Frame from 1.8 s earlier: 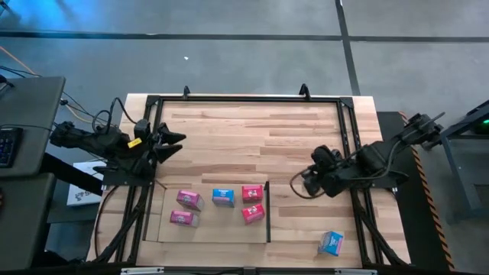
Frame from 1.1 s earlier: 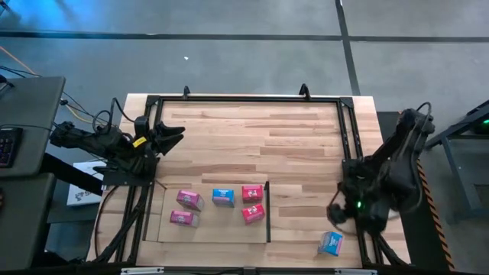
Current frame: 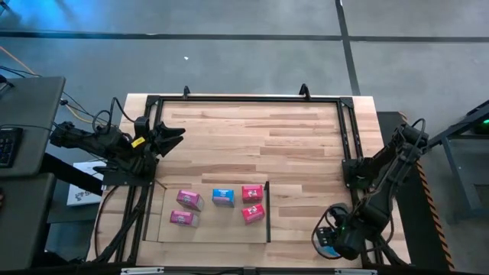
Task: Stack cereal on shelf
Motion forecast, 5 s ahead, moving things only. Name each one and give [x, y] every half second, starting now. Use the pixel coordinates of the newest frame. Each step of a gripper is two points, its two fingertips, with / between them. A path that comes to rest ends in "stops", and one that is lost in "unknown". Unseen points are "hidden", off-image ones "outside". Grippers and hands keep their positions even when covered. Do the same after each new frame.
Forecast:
blue cereal box: [330, 243] [330, 243] hidden hidden [321, 233] [277, 201] [229, 216] [227, 224] [224, 227] stops
robot's right gripper: [329, 242]/[343, 240] [329, 244]/[343, 243] [323, 244]/[337, 242] [327, 243]/[336, 242] [322, 238]/[328, 235] [282, 193]/[284, 187] [233, 218]/[234, 209] [232, 226]/[234, 218] [233, 226]/[234, 218] [233, 225]/[234, 217] [225, 228]/[227, 214]

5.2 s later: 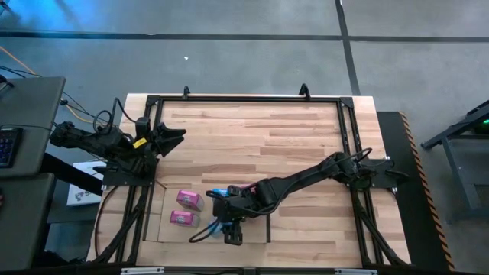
robot's left gripper: [186, 132]/[184, 138] [186, 132]/[185, 138] [186, 130]/[185, 137] [186, 130]/[185, 137] [186, 130]/[185, 137] [186, 129]/[185, 136] [186, 130]/[185, 136] [184, 132]/[183, 140] [170, 130]/[169, 134] [173, 143]/[173, 143] [177, 149]/[177, 149]
robot's right gripper: [221, 230]/[223, 215] [231, 218]/[230, 202] [275, 187]/[276, 186] [299, 201]/[299, 201] [278, 199]/[278, 199] [269, 207]/[269, 207] [277, 216]/[277, 216] [283, 192]/[283, 192] [279, 178]/[279, 178] stops

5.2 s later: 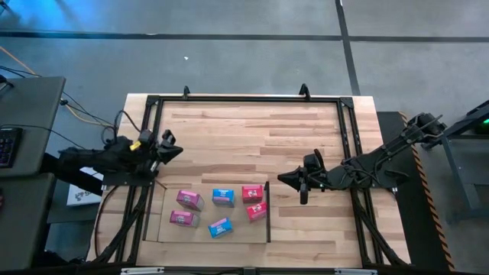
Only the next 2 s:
robot's left gripper: [182, 151]/[182, 151] [189, 162]/[189, 162] stops
robot's right gripper: [277, 177]/[277, 177] [277, 185]/[277, 185] [299, 194]/[299, 194] [304, 175]/[304, 175] [309, 167]/[309, 167]

